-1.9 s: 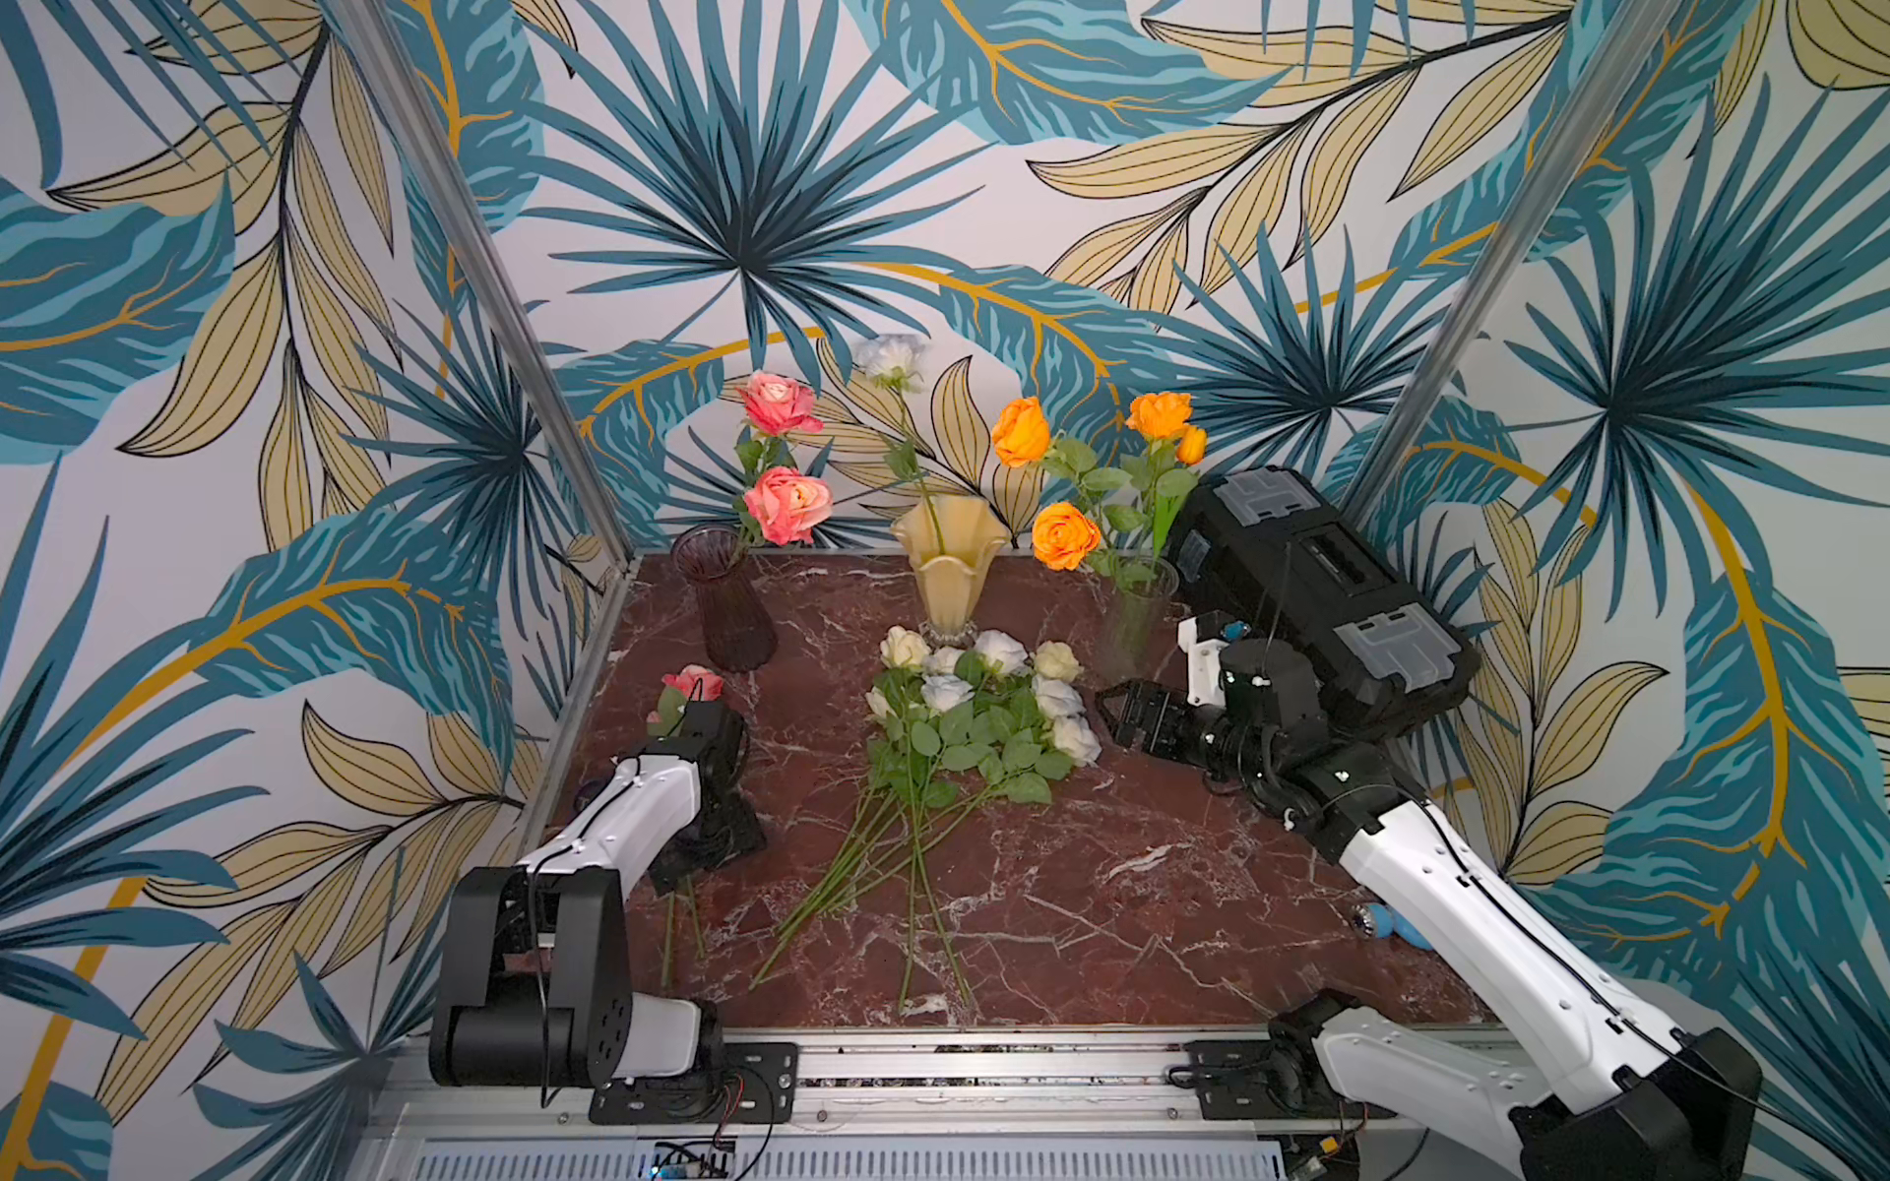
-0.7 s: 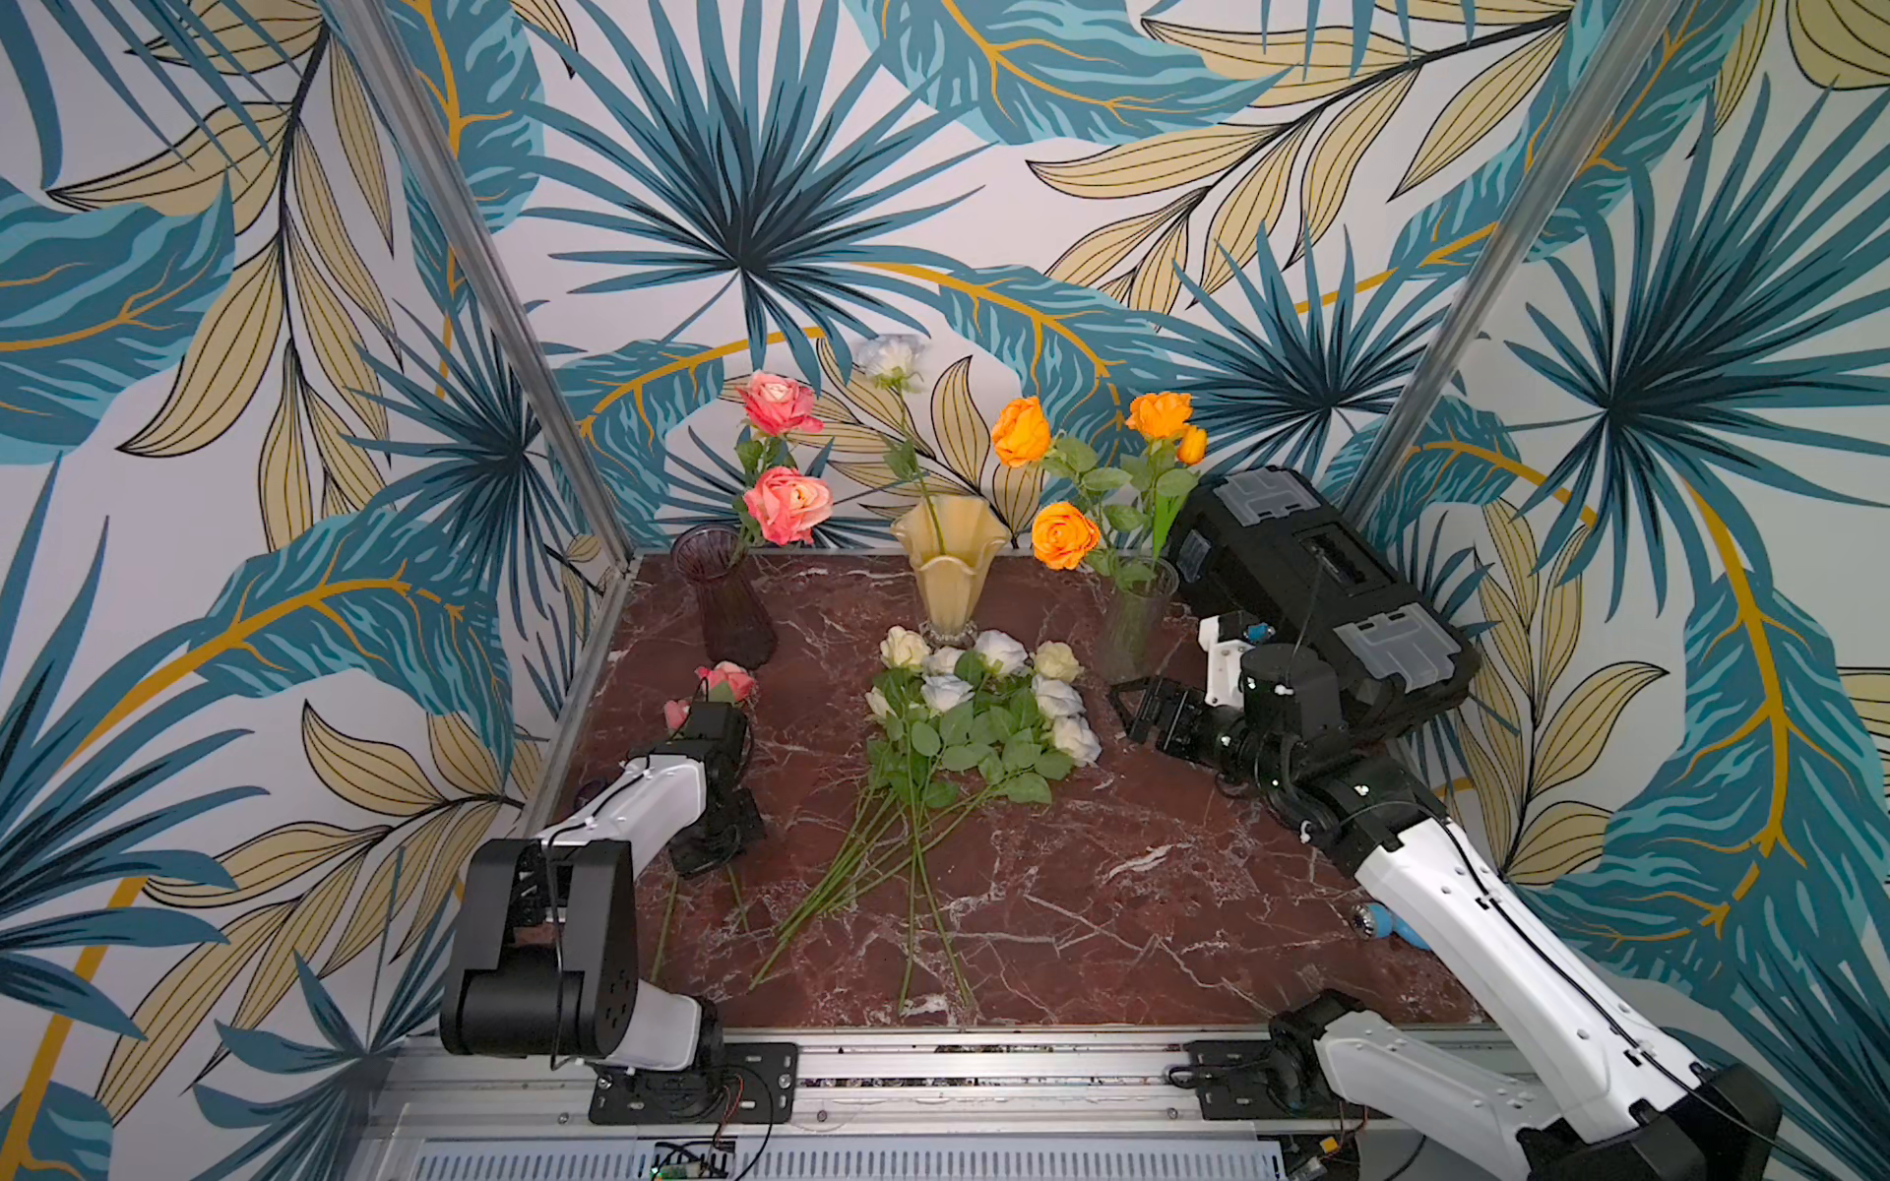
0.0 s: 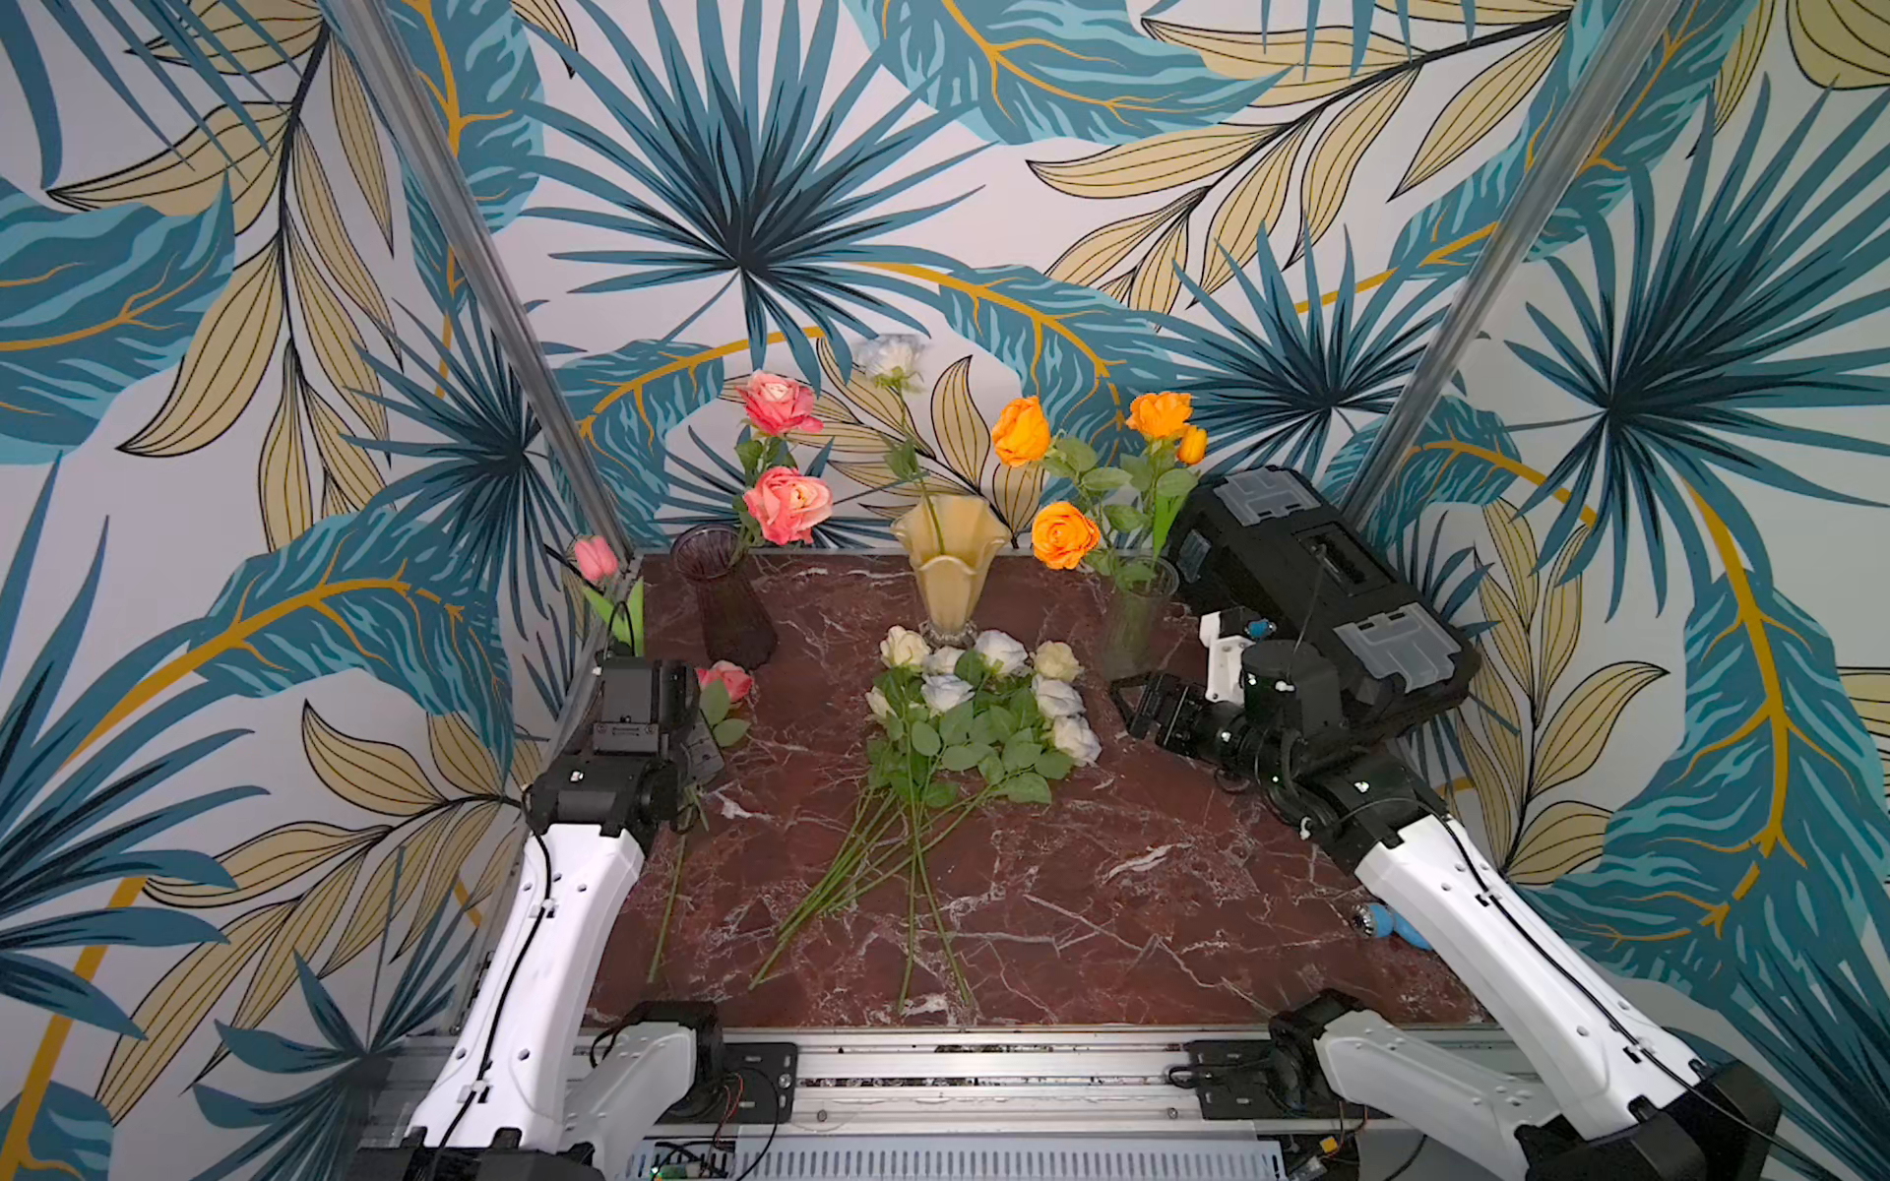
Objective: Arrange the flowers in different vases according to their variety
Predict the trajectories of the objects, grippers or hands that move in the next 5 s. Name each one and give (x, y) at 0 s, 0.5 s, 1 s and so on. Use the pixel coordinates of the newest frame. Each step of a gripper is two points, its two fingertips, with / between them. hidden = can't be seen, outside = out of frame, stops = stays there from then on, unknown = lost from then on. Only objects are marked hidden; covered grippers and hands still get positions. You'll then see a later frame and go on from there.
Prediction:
pink tulip: (638, 667) (658, 425) (673, 390) (685, 419) (710, 478) (689, 554) (682, 570) stops
robot's left gripper: (672, 746)/(675, 744) (676, 524)/(679, 524) (679, 463)/(682, 463) (703, 481)/(705, 481) (696, 522)/(740, 520) (664, 512)/(728, 508) (646, 493)/(739, 493) (689, 624)/(781, 624) (737, 759)/(816, 758) (751, 781)/(827, 778) (745, 781)/(821, 774)
robot's right gripper: (1110, 683)/(1166, 698) (1118, 679)/(1172, 695) (1132, 674)/(1185, 692) (1142, 657)/(1196, 678) (1135, 654)/(1191, 675) (1129, 657)/(1184, 677) (1104, 691)/(1165, 714) (977, 785)/(1041, 784) (898, 813)/(946, 802) (898, 817)/(928, 808) (897, 821)/(925, 811)

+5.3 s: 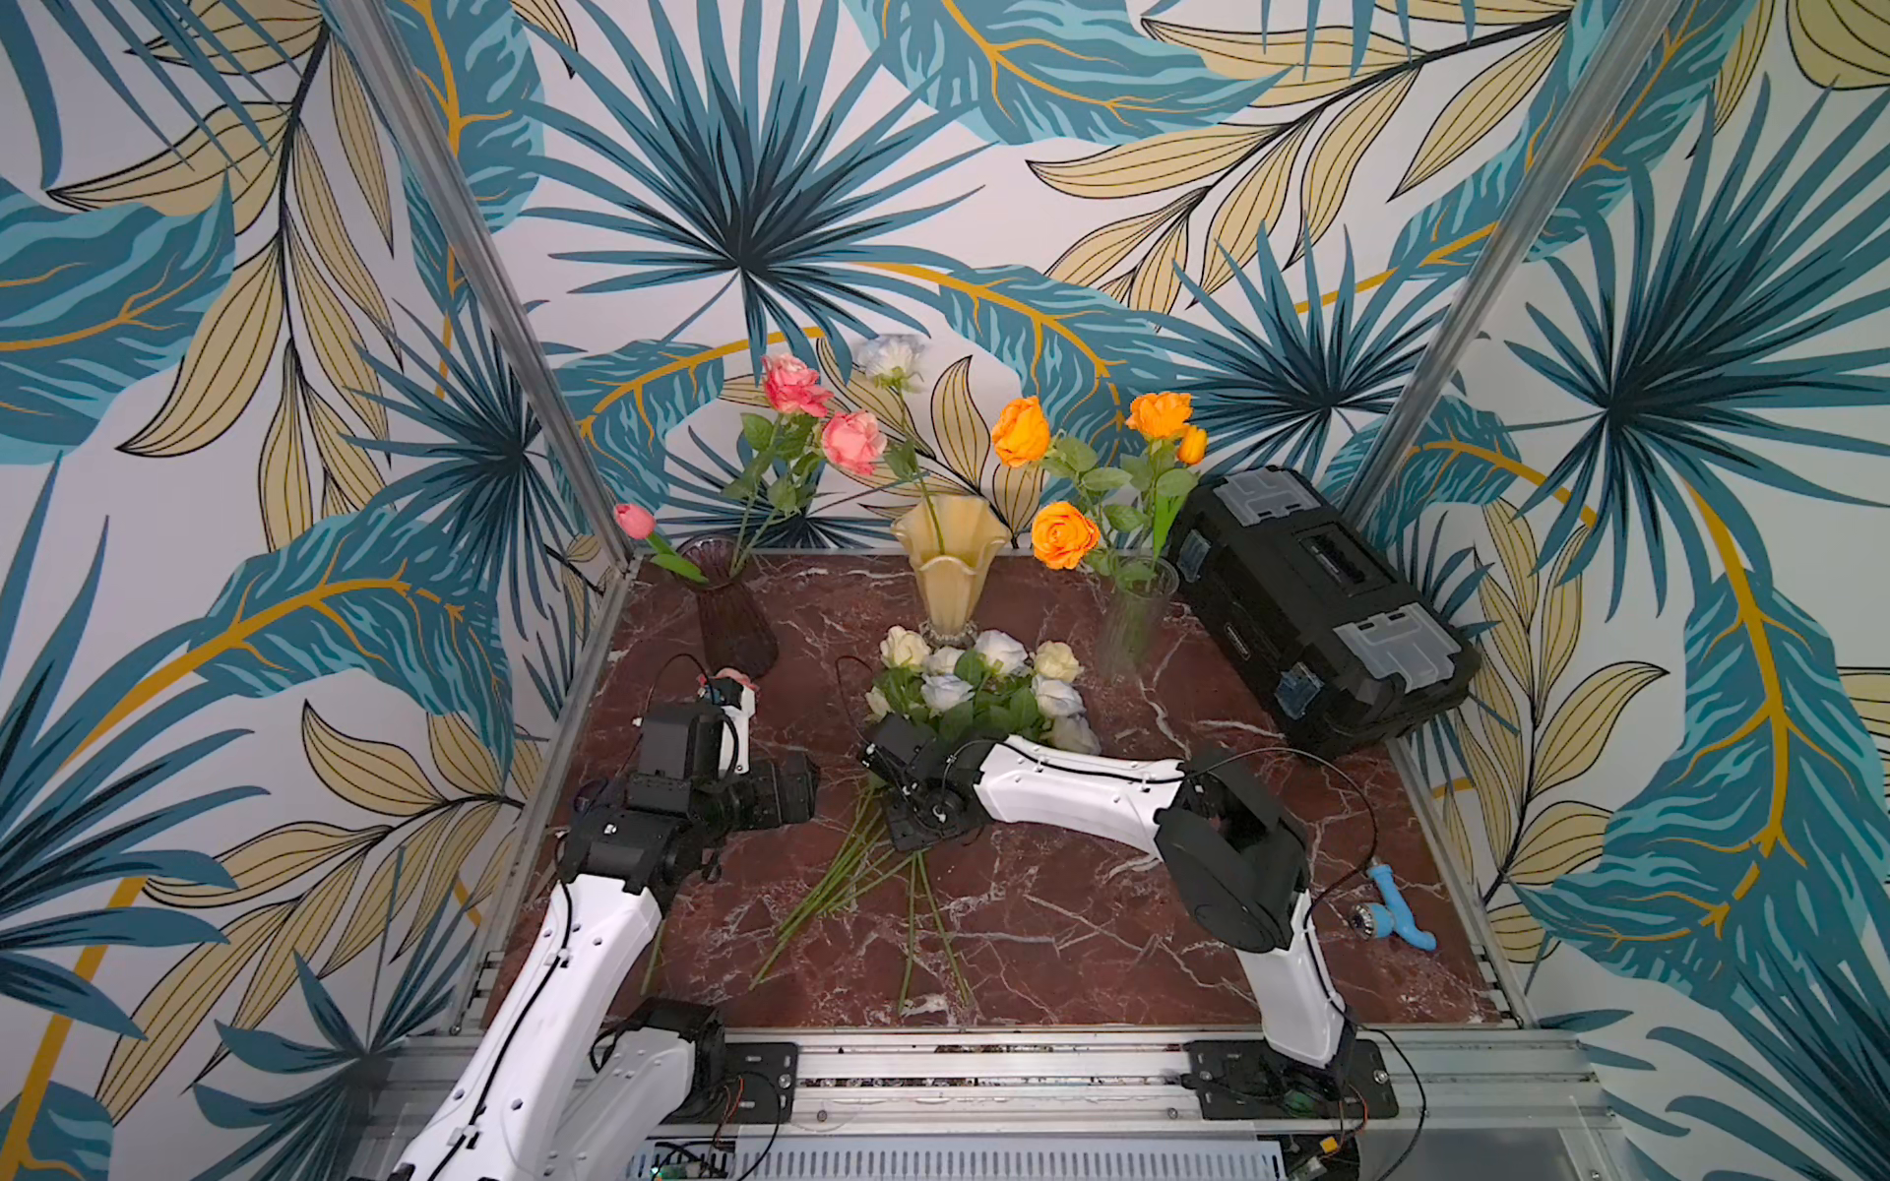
long-stemmed cream rose: (912, 779) (912, 779) (911, 780) (908, 781) (905, 782) (905, 782) (910, 782) (910, 782) (912, 778) (905, 676) (910, 521)
robot's right gripper: (898, 823)/(923, 814) (901, 823)/(922, 816) (900, 825)/(915, 819) (907, 822)/(912, 820) (905, 815)/(912, 813) (913, 827)/(926, 822) (924, 837)/(941, 831) (912, 840)/(929, 832) (925, 834)/(927, 833) (920, 768)/(923, 767) (906, 641)/(910, 639)

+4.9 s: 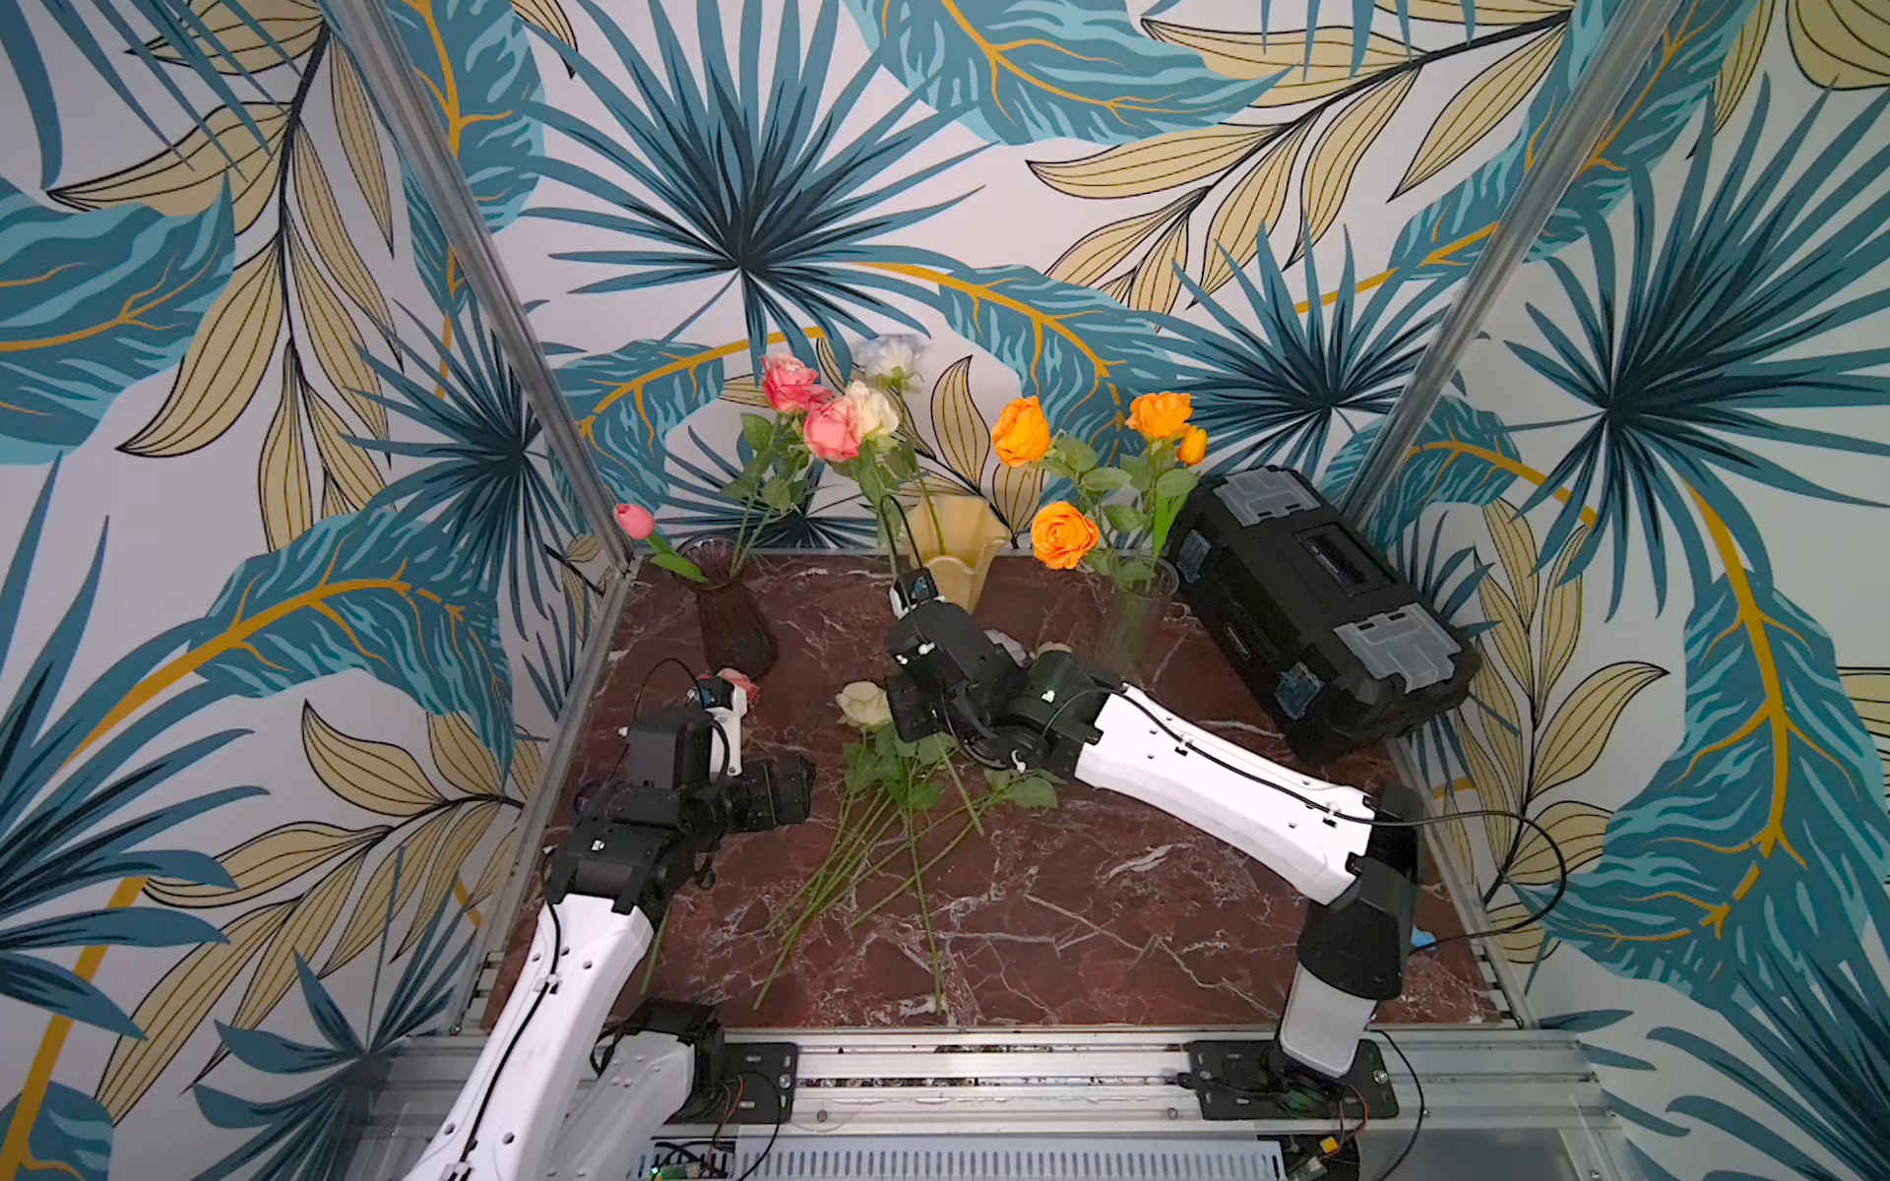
long-stemmed cream rose: (898, 576) (960, 304) (978, 251) (950, 352) (933, 413) stops
robot's left gripper: (736, 777)/(812, 769) (735, 778)/(811, 770) (738, 779)/(814, 772) (737, 779)/(813, 772) (735, 778)/(811, 771) (735, 781)/(811, 773) (676, 799)/(758, 776) (658, 814)/(729, 802) (670, 821)/(716, 819) (679, 823)/(708, 822) (694, 820)/(696, 820)
robot's right gripper: (904, 669)/(908, 668) (949, 486)/(953, 485) (944, 406)/(948, 406) (949, 418)/(953, 418) (907, 480)/(964, 471) (926, 456)/(1001, 446) (948, 635)/(1012, 613) (979, 688)/(1038, 671) (1013, 673)/(1068, 663) (1022, 669)/(1076, 661) (1034, 672)/(1086, 666)

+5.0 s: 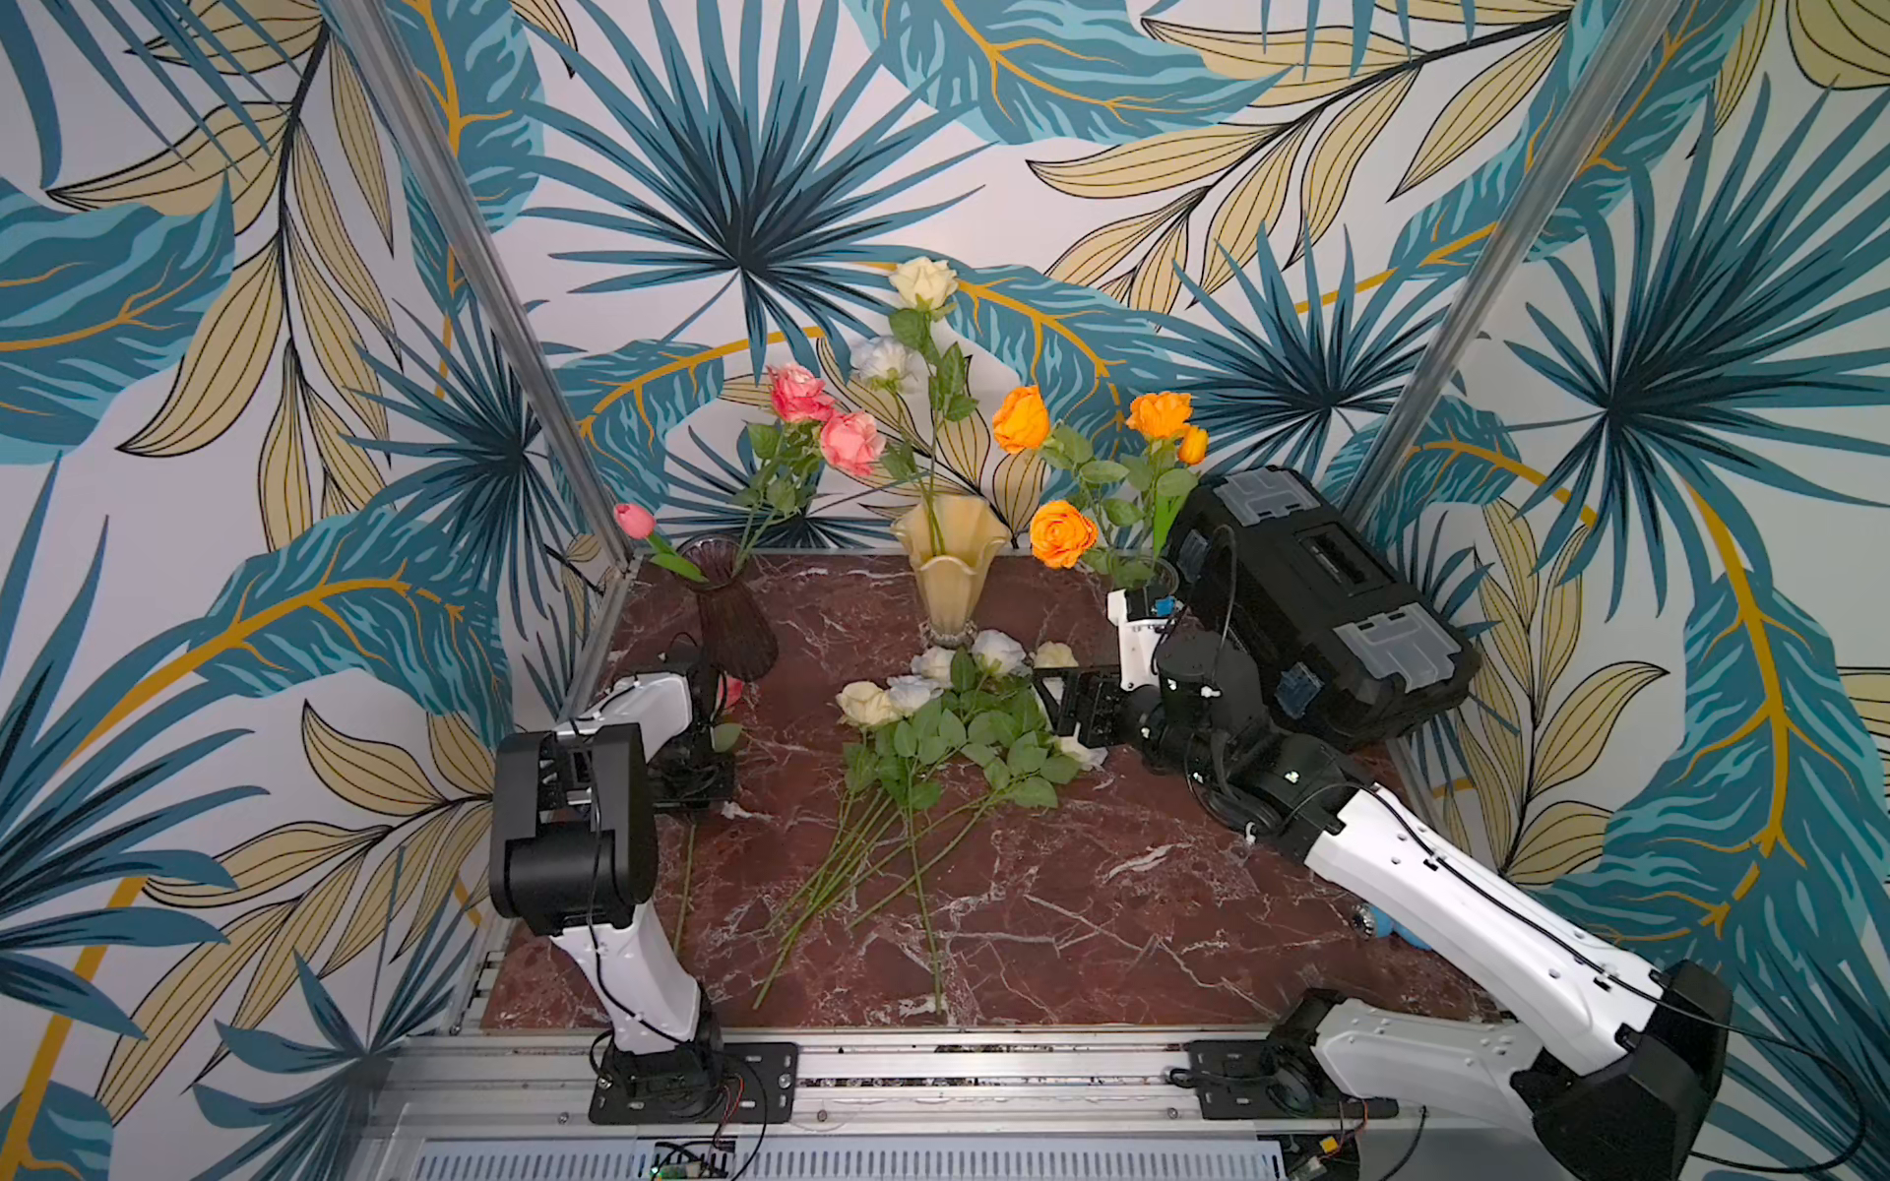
pink rose: (703, 788) (723, 756) (765, 715) (752, 551) (679, 369) (667, 342) (679, 390) (695, 453) (711, 516) (727, 531) (730, 532)
robot's left gripper: (694, 820)/(696, 820) (713, 788)/(716, 788) (761, 759)/(764, 759) (756, 624)/(759, 624) (687, 450)/(691, 451) (684, 410)/(687, 410) (698, 439)/(700, 439) (684, 489)/(729, 490) (645, 484)/(731, 486) (676, 567)/(772, 576) (751, 690)/(828, 697)
robot's right gripper: (1034, 672)/(1086, 666) (1037, 675)/(1089, 669) (1039, 674)/(1091, 668) (1039, 671)/(1092, 665) (1046, 667)/(1098, 661) (1056, 656)/(1110, 651) (1055, 638)/(1111, 634) (1044, 636)/(1102, 631) (1013, 651)/(1072, 645) (953, 721)/(1005, 709) (912, 788)/(962, 773)

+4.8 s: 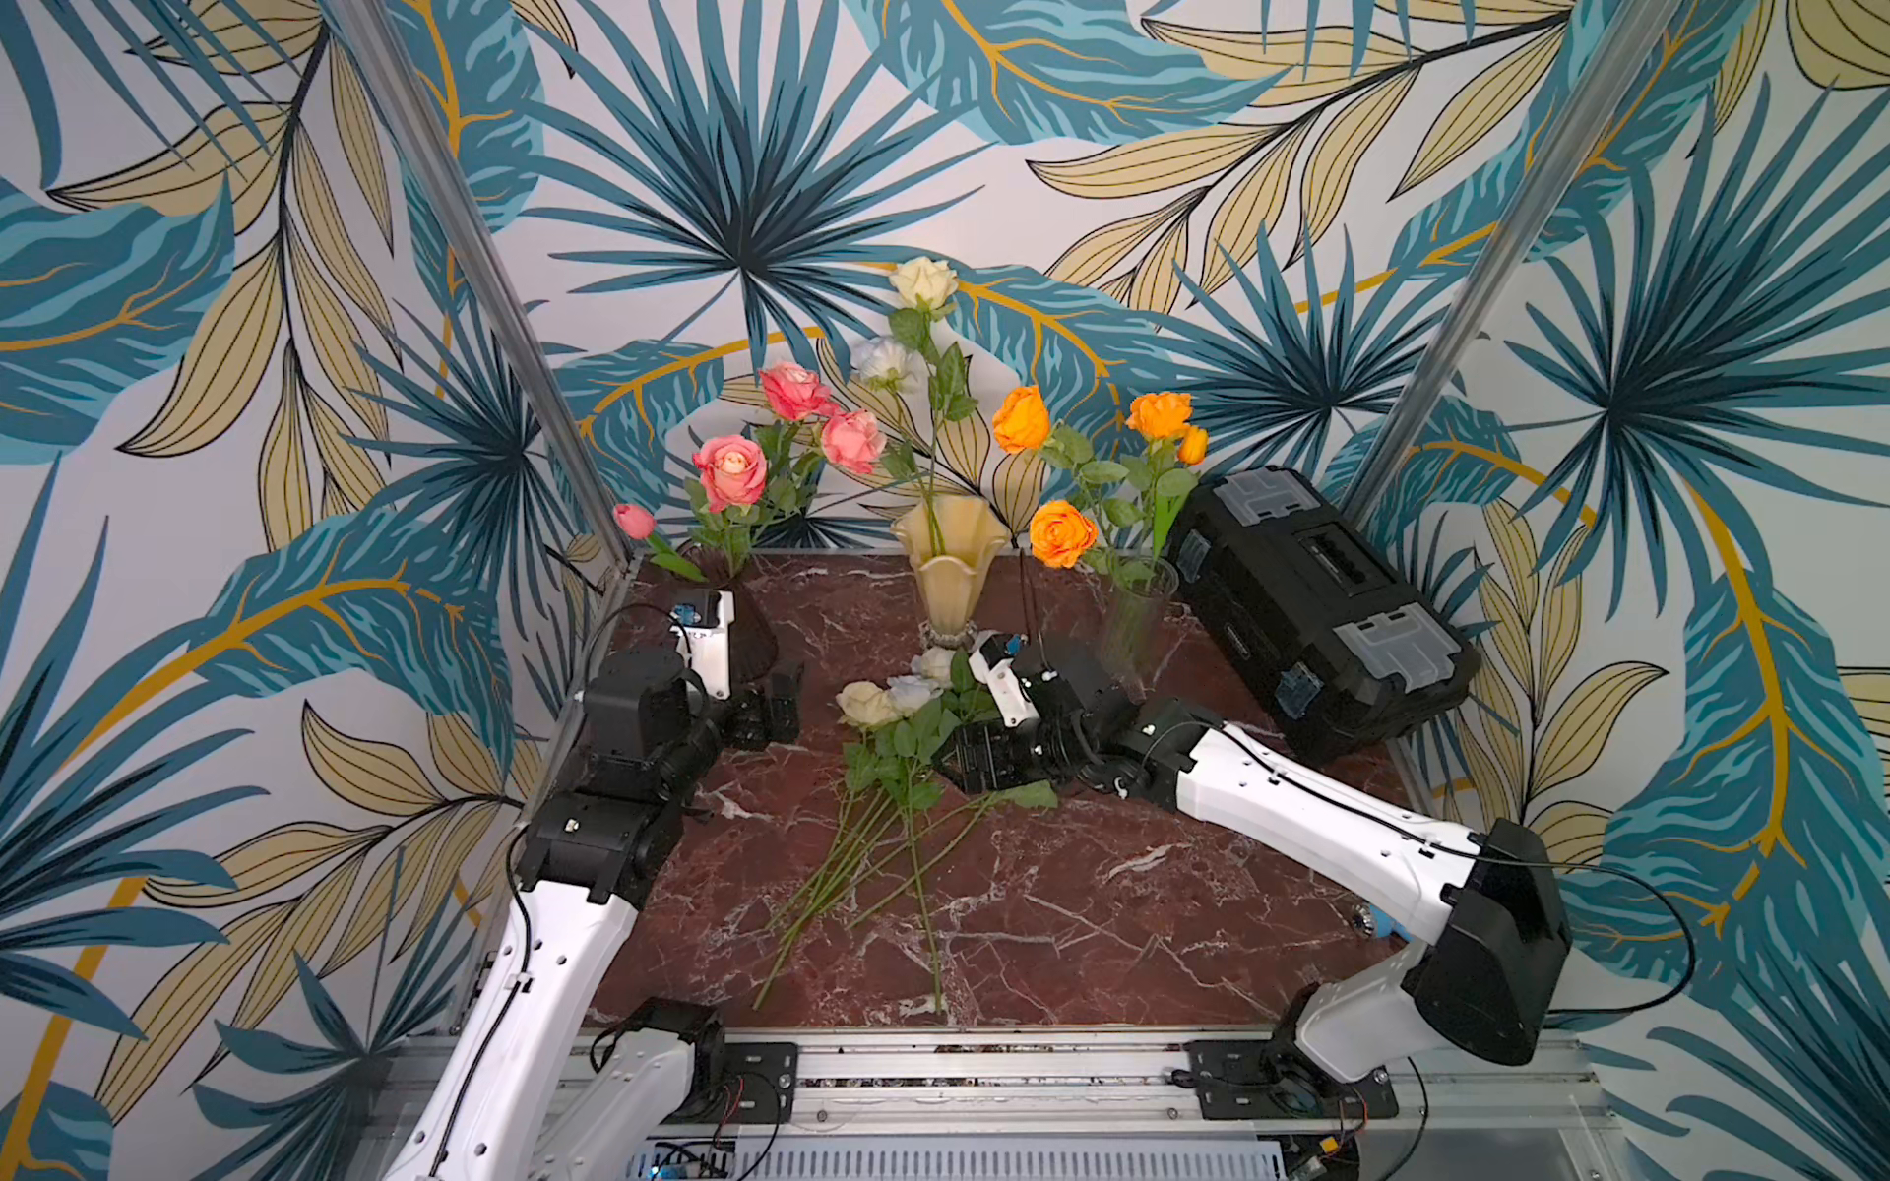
white rose: (916, 803) (916, 803) (916, 803) (916, 803) (916, 803) (908, 808) (913, 785) (942, 661) (986, 407) (972, 331) (972, 350)
robot's left gripper: (716, 657)/(802, 666) (769, 725)/(842, 729) (762, 734)/(831, 731) (760, 735)/(828, 730) (760, 735)/(827, 731) (757, 735)/(825, 730) (757, 737)/(824, 732) (760, 736)/(826, 731) stops
robot's right gripper: (931, 757)/(982, 744) (896, 834)/(945, 817) (890, 856)/(928, 840) (895, 858)/(927, 842) (893, 859)/(923, 843) (909, 853)/(911, 852) (913, 830)/(915, 829) (925, 728)/(927, 727) (940, 510)/(942, 509) (947, 408)/(950, 408) (970, 384)/(973, 384)

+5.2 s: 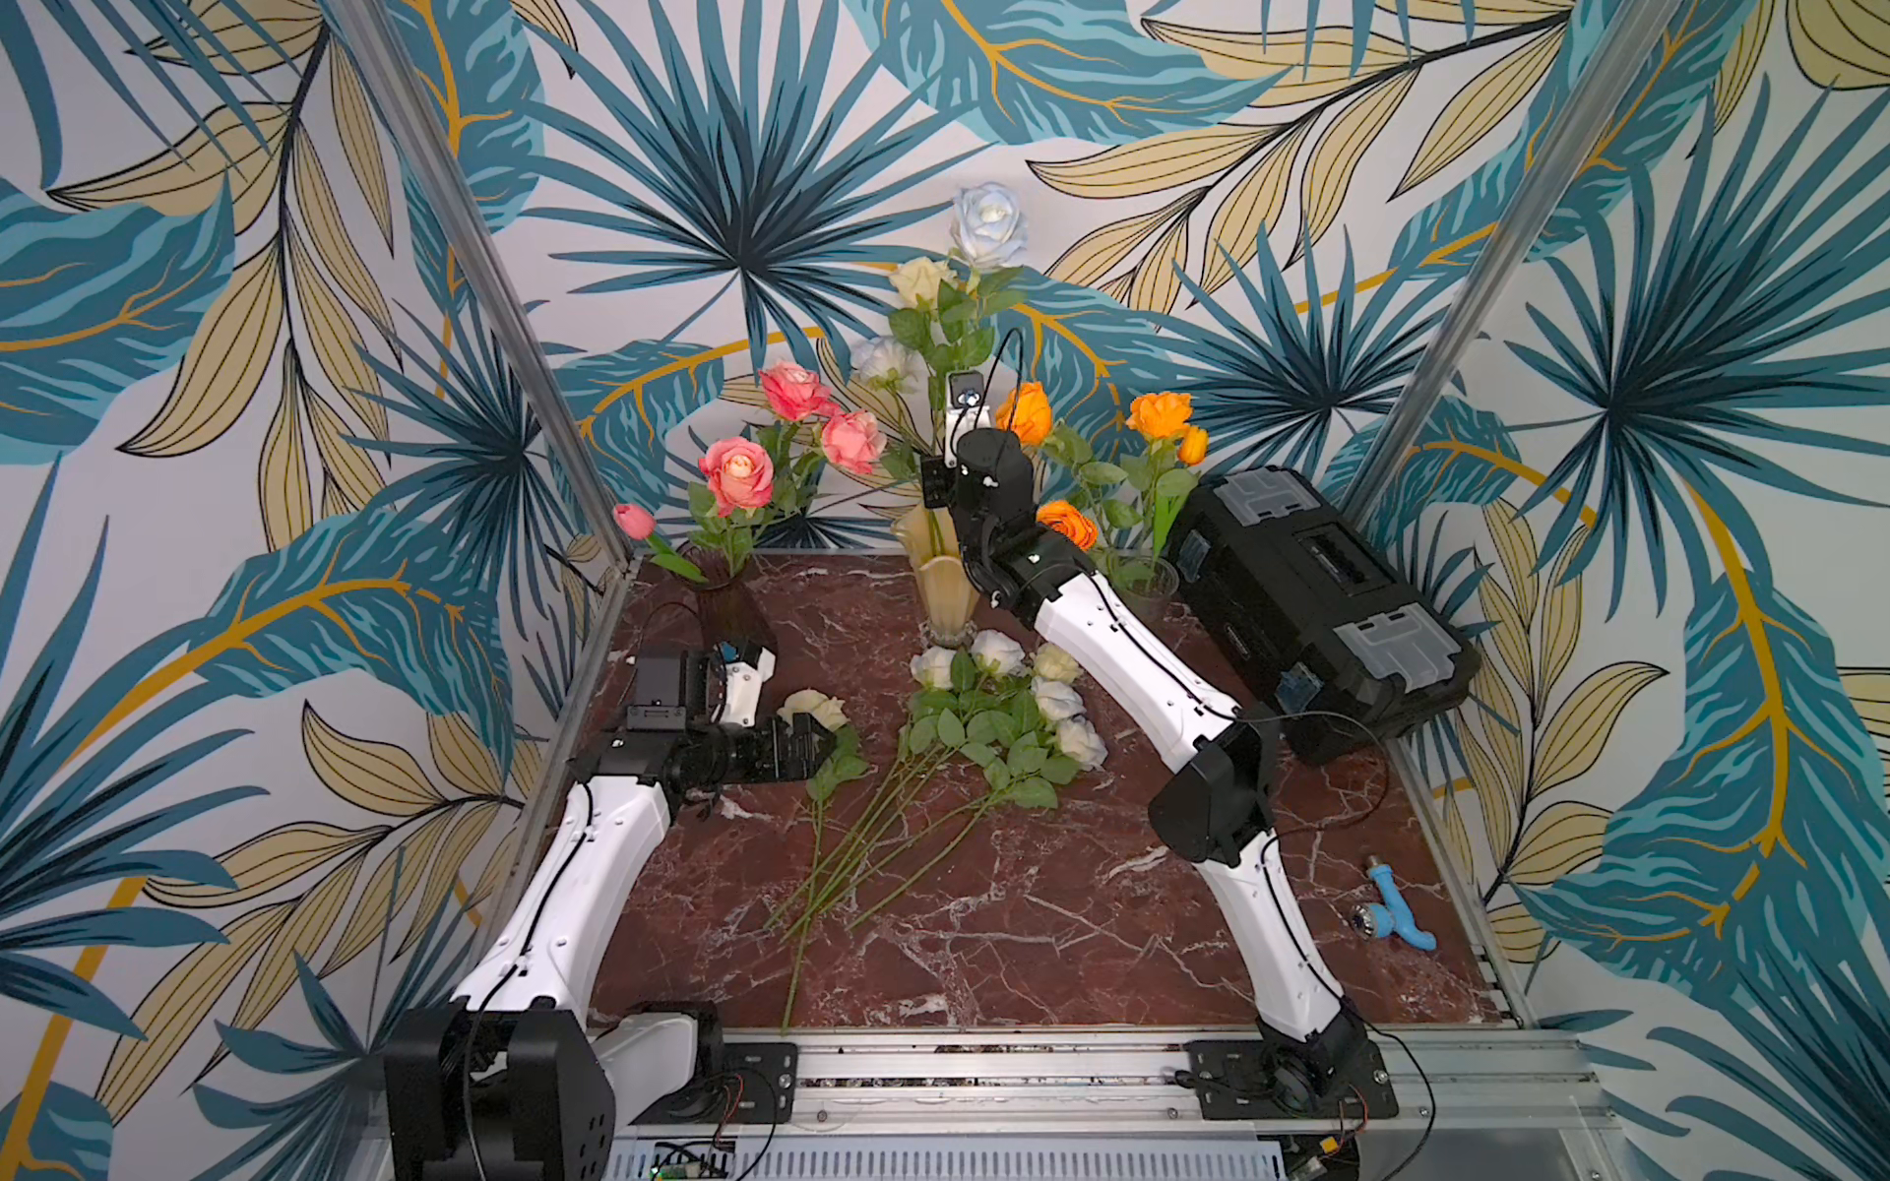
white rose: (972, 357) (970, 398) (976, 433) (981, 461) stops
pale yellow rose: (815, 821) (815, 821) (815, 821) (815, 821) (815, 821) (815, 821) (814, 821) (807, 821) (799, 821) (773, 760) (720, 694)
robot's left gripper: (770, 746)/(833, 741) (766, 750)/(831, 744) (756, 769)/(824, 763) (753, 809)/(823, 804) (766, 823)/(825, 822) (782, 818)/(834, 814) (789, 837)/(834, 832) (796, 848)/(823, 844) (805, 843)/(808, 843) (775, 776)/(778, 776) (719, 721)/(723, 721)
robot's right gripper: (956, 413)/(958, 413) (927, 463)/(966, 457) (915, 478)/(977, 467) (949, 553)/(1017, 540) (989, 616)/(1054, 605) (1002, 627)/(1066, 616) (1017, 623)/(1082, 614) (1018, 625)/(1083, 615) (1019, 625)/(1083, 615) (1009, 650)/(1069, 639) (956, 679)/(1008, 663)

